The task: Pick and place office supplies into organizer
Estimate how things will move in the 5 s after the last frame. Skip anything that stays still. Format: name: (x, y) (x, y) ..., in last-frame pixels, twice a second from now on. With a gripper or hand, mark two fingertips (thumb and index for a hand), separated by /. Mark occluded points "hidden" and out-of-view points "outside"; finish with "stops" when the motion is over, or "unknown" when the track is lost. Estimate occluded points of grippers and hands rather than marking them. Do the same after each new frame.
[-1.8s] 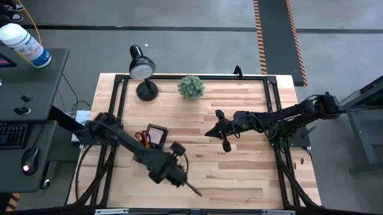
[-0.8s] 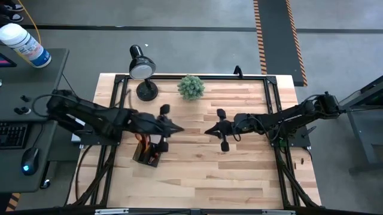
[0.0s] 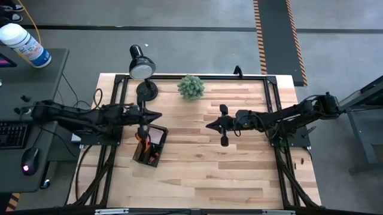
robot's left gripper: (163, 115)/(163, 115) (154, 115)/(154, 115) (152, 114)/(152, 114) (152, 117)/(152, 117) (151, 124)/(151, 124) (154, 128)/(154, 128) (154, 126)/(154, 126) (153, 122)/(153, 122) stops
robot's right gripper: (205, 126)/(205, 126) (205, 126)/(205, 126) (205, 126)/(205, 126) (205, 127)/(205, 127) (202, 127)/(202, 126) (202, 126)/(202, 126) (218, 121)/(218, 121) (229, 121)/(229, 121) (236, 121)/(236, 121) (241, 120)/(241, 120) (242, 121)/(242, 121)

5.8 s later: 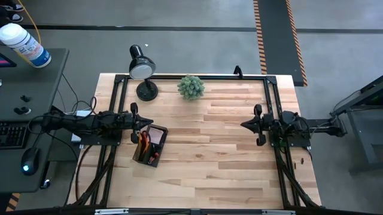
human hand: outside outside outside outside outside outside outside outside (1, 172)/(10, 164) (12, 166)/(20, 158) (17, 163)/(24, 155)

